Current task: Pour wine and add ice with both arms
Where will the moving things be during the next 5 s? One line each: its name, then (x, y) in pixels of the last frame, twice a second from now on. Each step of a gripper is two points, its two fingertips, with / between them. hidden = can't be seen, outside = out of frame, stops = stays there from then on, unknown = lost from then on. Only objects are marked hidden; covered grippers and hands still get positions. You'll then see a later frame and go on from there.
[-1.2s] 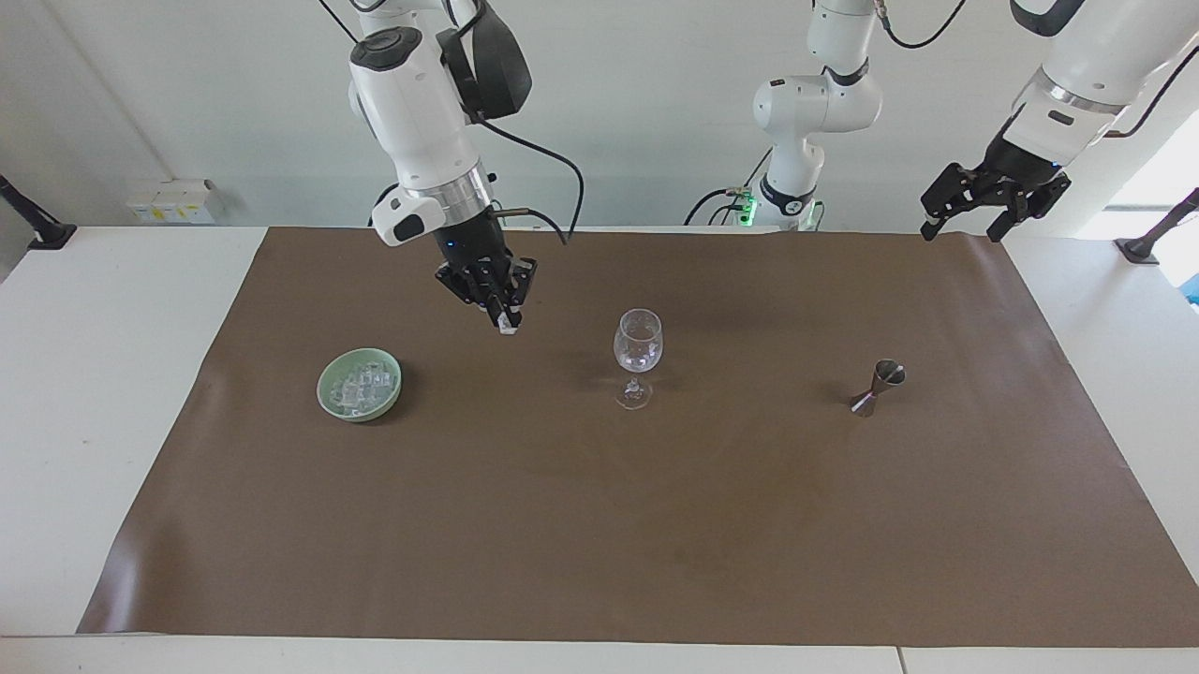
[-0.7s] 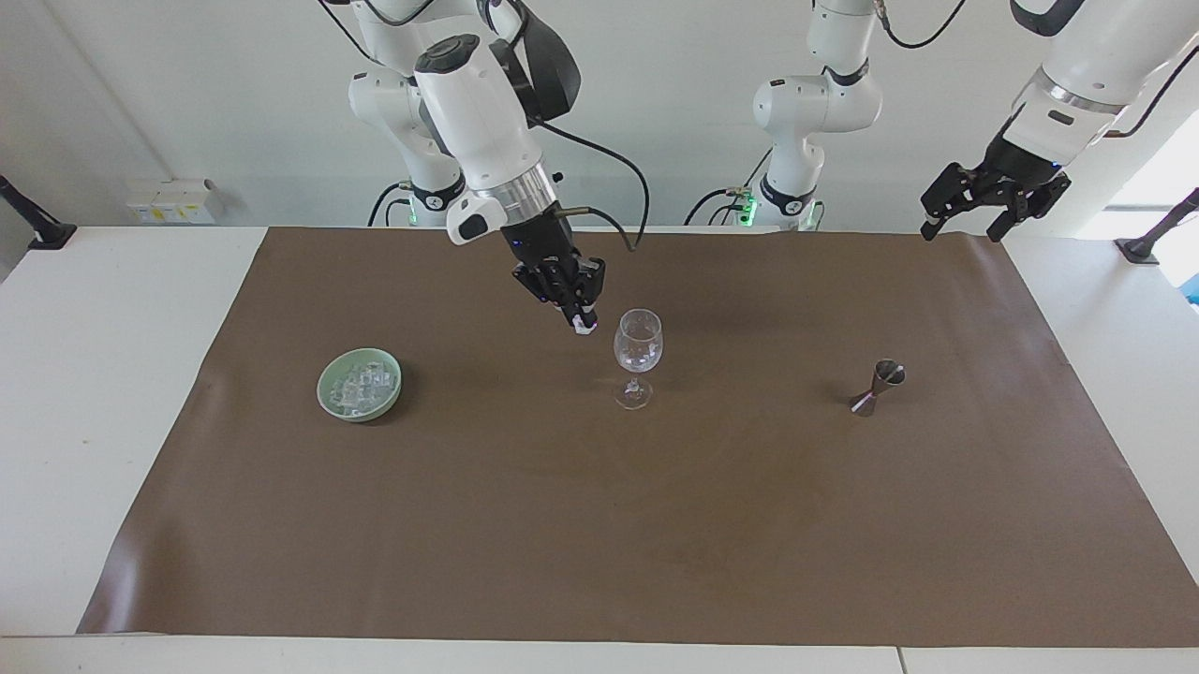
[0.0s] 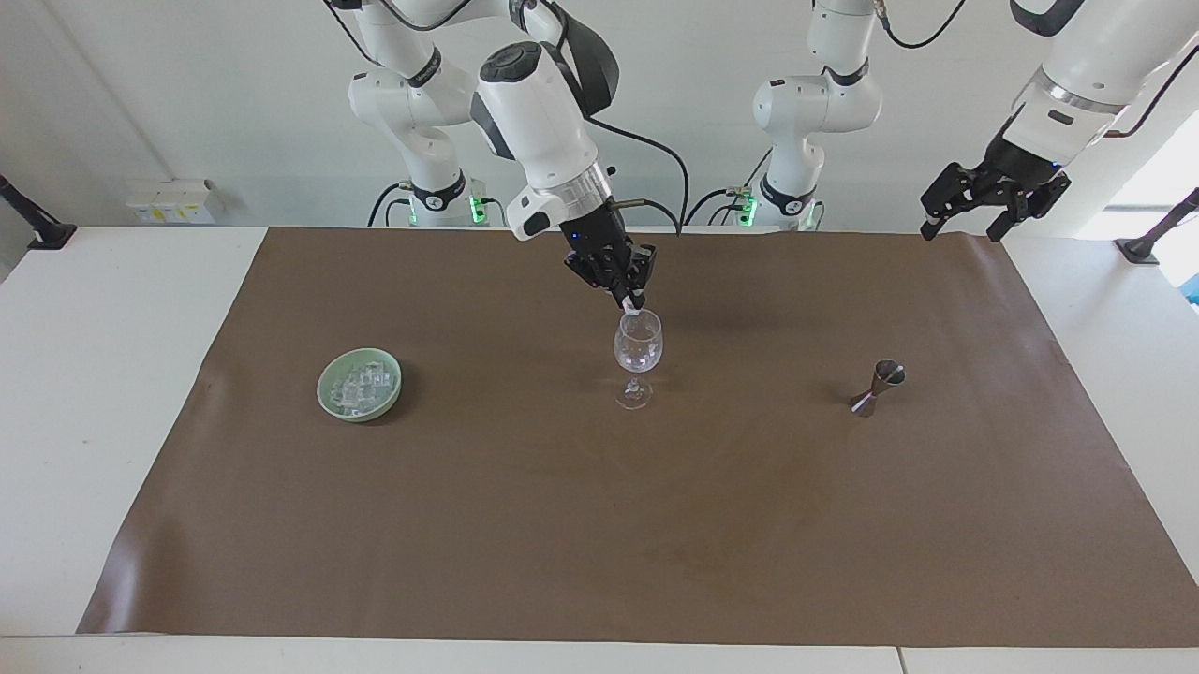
clear ice cube: (631, 307) (635, 307) (637, 312) (637, 315) (636, 313) (636, 322) (638, 349) stops
robot's right gripper: (626, 305)/(638, 306) (631, 306)/(643, 307) (632, 312)/(644, 313) (632, 313)/(644, 313) (633, 313)/(646, 313) (627, 312)/(652, 313) (626, 311)/(655, 312) (563, 313)/(618, 317) (413, 311)/(470, 320) (328, 278)/(390, 286) (279, 242)/(344, 248)

